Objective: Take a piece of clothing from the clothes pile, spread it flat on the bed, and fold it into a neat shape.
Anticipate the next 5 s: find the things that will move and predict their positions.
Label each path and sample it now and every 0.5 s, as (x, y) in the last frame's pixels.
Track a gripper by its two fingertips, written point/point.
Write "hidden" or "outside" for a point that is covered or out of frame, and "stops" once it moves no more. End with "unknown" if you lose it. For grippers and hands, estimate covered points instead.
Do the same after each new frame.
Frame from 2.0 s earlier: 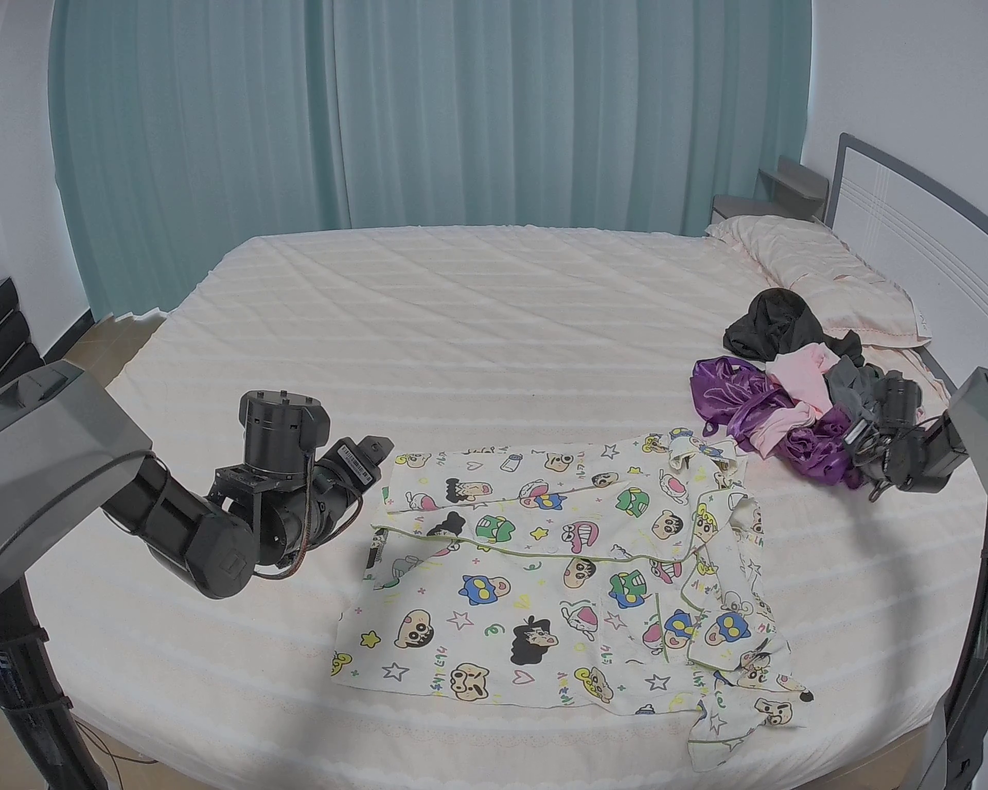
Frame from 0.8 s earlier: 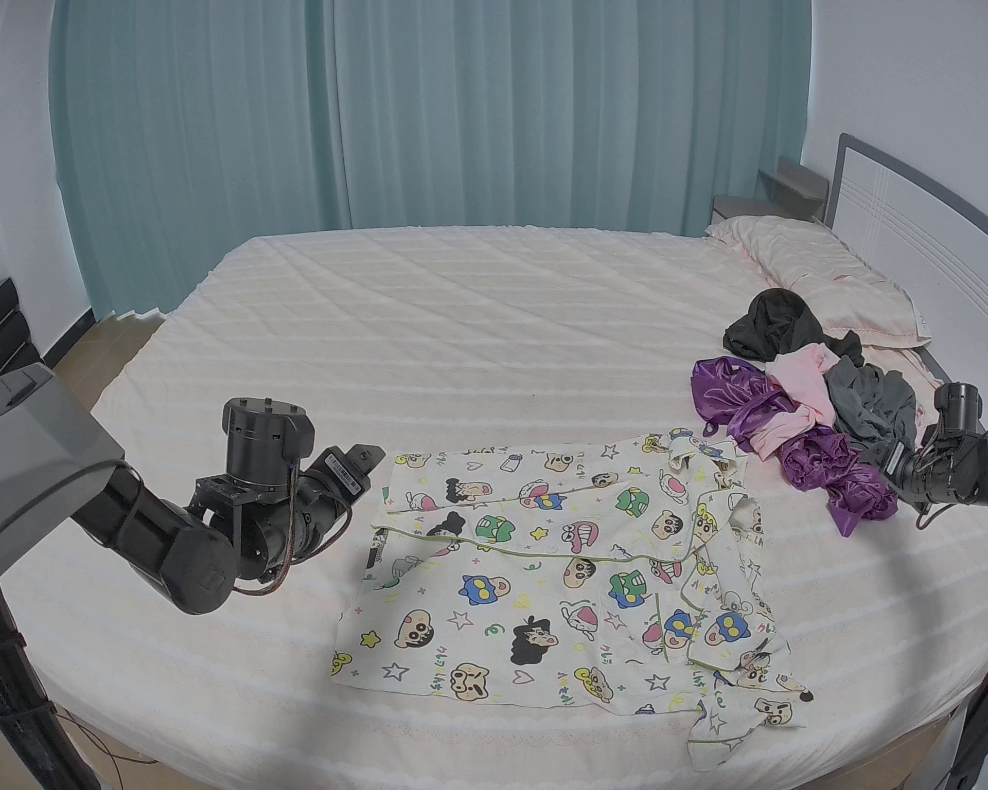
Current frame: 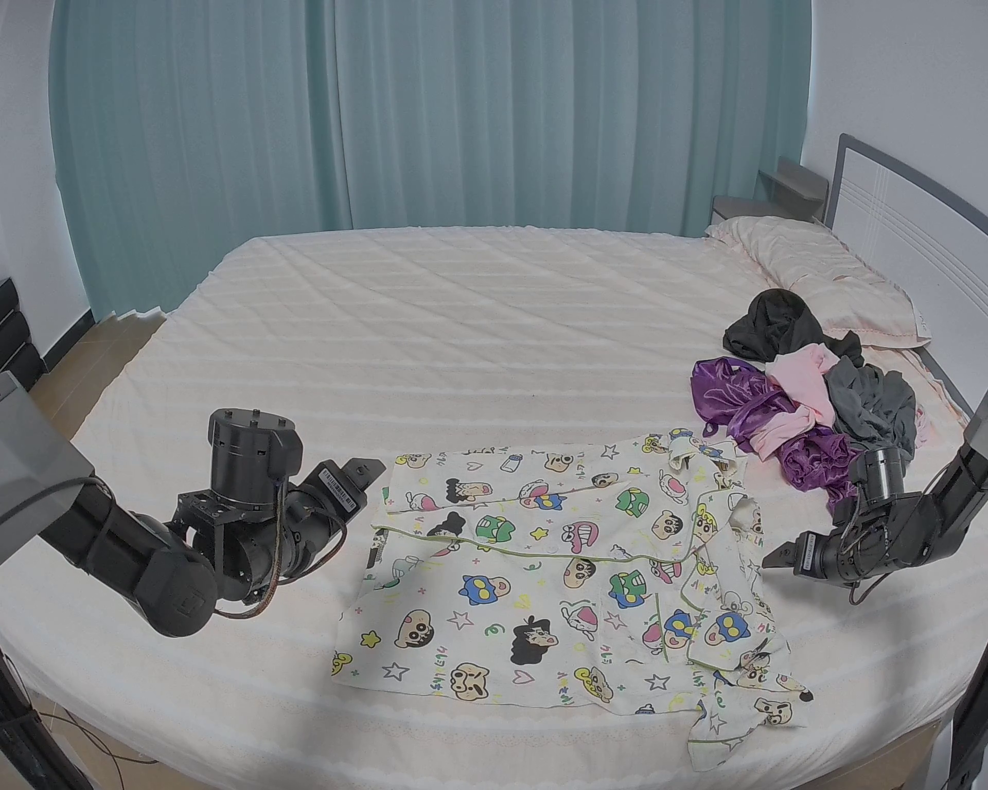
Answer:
white cartoon-print shirt: (574, 582) (574, 582) (575, 582) (583, 582) (595, 581) stops
robot's left gripper: (323, 526)/(379, 470) (323, 529)/(379, 474) (323, 531)/(379, 476) (322, 535)/(379, 481) (322, 550)/(379, 497) (329, 568)/(389, 519) (343, 597)/(403, 551) (348, 603)/(411, 572) (338, 598)/(401, 577) (350, 608)/(397, 594) (379, 605)/(383, 604)
robot's right gripper: (766, 562)/(817, 576) (733, 571)/(786, 581) (751, 577)/(753, 578) (783, 559)/(785, 560) (827, 537)/(830, 538) (832, 516)/(835, 518) (817, 497)/(858, 523) (809, 518)/(853, 547) (787, 568)/(836, 591) (779, 573)/(826, 597) (778, 572)/(825, 596)

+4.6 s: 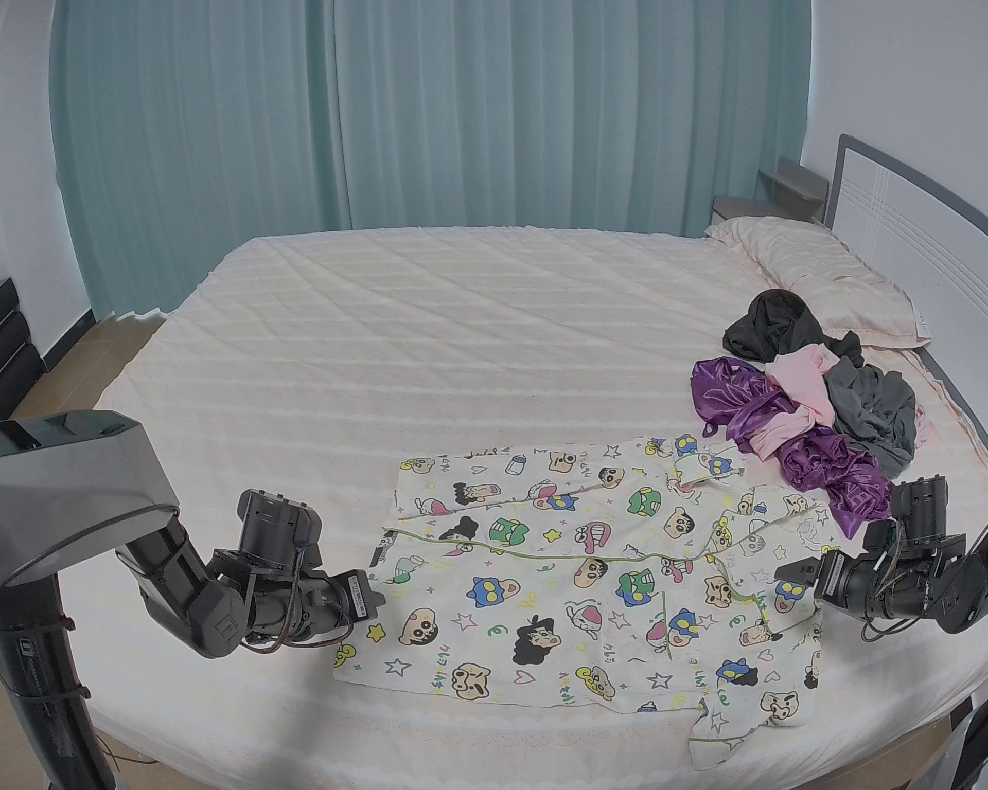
robot's left gripper: (362, 605)/(383, 599) (391, 610)/(395, 610) (457, 666)/(461, 666) (433, 689)/(512, 699) (442, 691)/(533, 690) (428, 692)/(515, 673) (417, 660)/(486, 613) (412, 645)/(476, 596) (439, 632)/(442, 630) (411, 593)/(414, 591) (366, 552)/(369, 551)

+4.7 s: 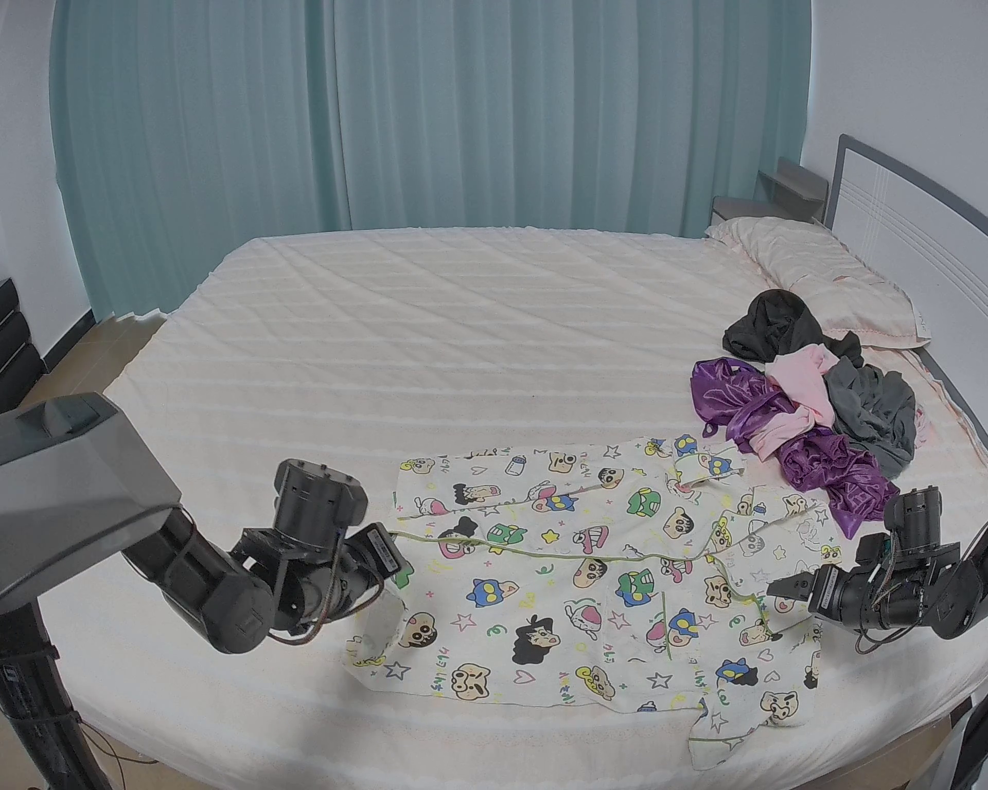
white cartoon-print shirt: (602, 579) (601, 579) (600, 580) (599, 580) (597, 566) (595, 552) (594, 546) (594, 546) (593, 549) (591, 566) (590, 581)
purple satin garment: (792, 440) (792, 440) (792, 440) (792, 440) (788, 431) (784, 423) stops
robot's left gripper: (381, 561)/(384, 559) (371, 547)/(374, 546) (333, 553)/(390, 518) (309, 559)/(367, 522) (337, 621)/(399, 585) (343, 643)/(409, 611) (366, 624)/(401, 605) (370, 623)/(373, 621) (352, 630)/(355, 628) (338, 651)/(341, 650) (332, 694)/(341, 691)
robot's right gripper: (771, 589)/(817, 612) (771, 586)/(818, 609) (774, 590)/(820, 614) (771, 606)/(818, 627) (761, 645)/(813, 657) (759, 652)/(813, 659) (764, 663)/(776, 664) (780, 649)/(783, 649) (799, 656)/(802, 656) (815, 683)/(818, 682) (817, 686)/(825, 684)

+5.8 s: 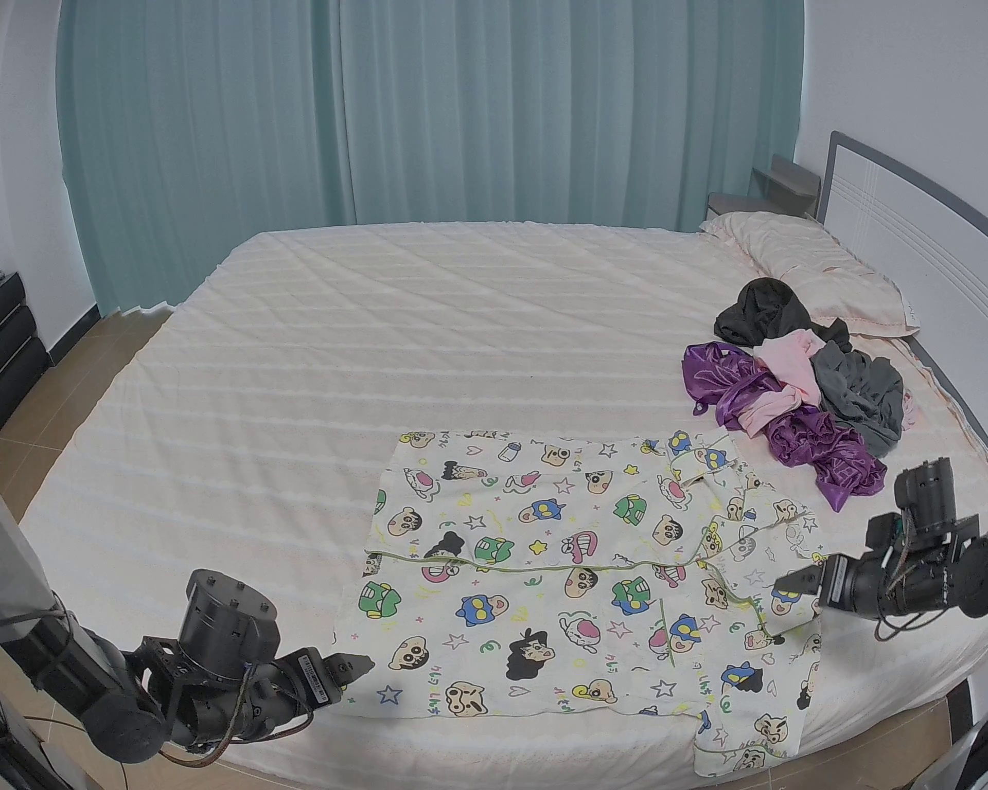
robot's right gripper: (778, 586)/(833, 601) (703, 457)/(752, 502) (653, 445)/(697, 491) (651, 411)/(693, 456) (674, 400)/(712, 442) (708, 347)/(709, 350) (718, 359)/(719, 361) (716, 366)/(718, 368) (697, 362)/(735, 399) (675, 382)/(713, 425) (655, 386)/(696, 427)

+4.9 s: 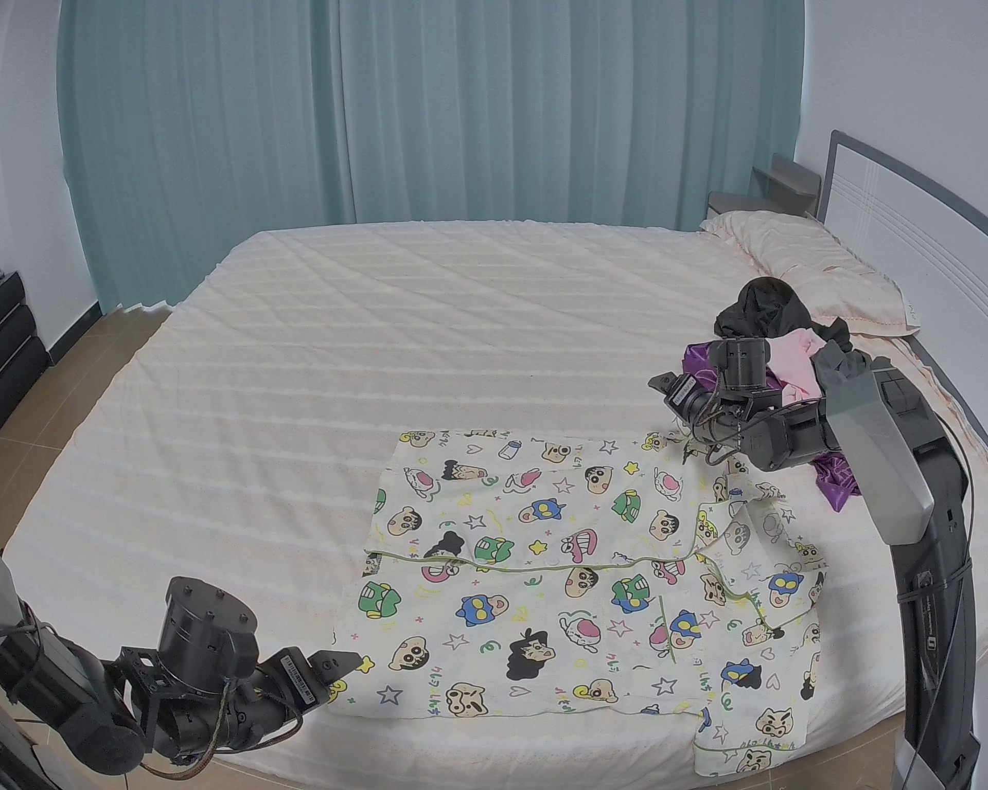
robot's left gripper: (293, 699)/(357, 661) (295, 701)/(359, 663) (295, 701)/(359, 663) (295, 701)/(359, 663) (295, 699)/(359, 661) (295, 700)/(359, 662) (295, 699)/(359, 660) (298, 707)/(363, 671) (307, 736)/(374, 704) (300, 749)/(368, 719) (290, 730)/(363, 707)
robot's right gripper: (654, 385)/(694, 426) (656, 399)/(699, 438) (660, 394)/(698, 436) (664, 310)/(700, 356) (667, 383)/(711, 416) (660, 384)/(704, 417) (638, 361)/(683, 400) (681, 430)/(730, 468) (745, 531)/(796, 566) (768, 578)/(813, 617) (769, 587)/(814, 626)

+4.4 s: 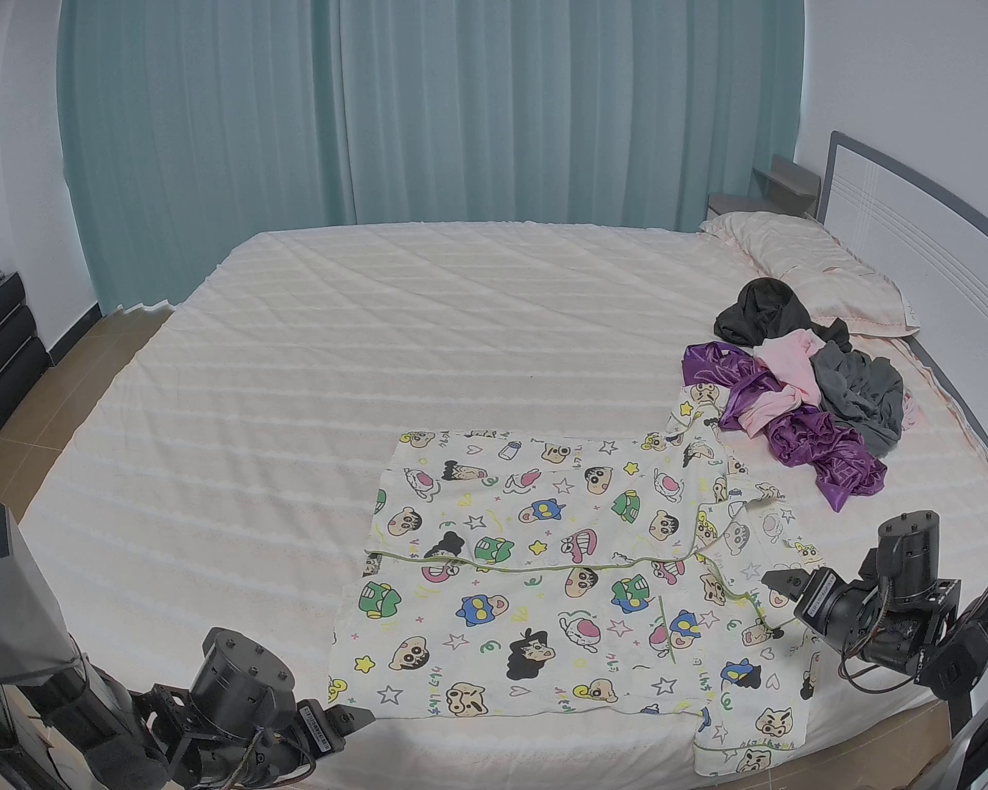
white cartoon-print shirt: (591, 582) (591, 582) (591, 582) (591, 582) (591, 583) (591, 582) (591, 582) (590, 582) (587, 580) (585, 580) (584, 555)
robot's left gripper: (301, 748)/(369, 717) (289, 732)/(362, 708) (312, 721)/(387, 698) (324, 729)/(395, 701) (319, 734)/(394, 715) (315, 719)/(388, 695) (317, 699)/(390, 673) (347, 693)/(368, 685) (334, 684)/(337, 683) (330, 677)/(333, 675) (334, 670)/(338, 668)
robot's right gripper: (767, 577)/(812, 616) (768, 582)/(813, 621) (770, 594)/(815, 631) (762, 595)/(809, 631) (765, 598)/(811, 634) (762, 605)/(809, 640) (761, 607)/(809, 641) (759, 622)/(809, 653) (779, 645)/(832, 666) (769, 640)/(786, 646) (779, 571)/(786, 575)

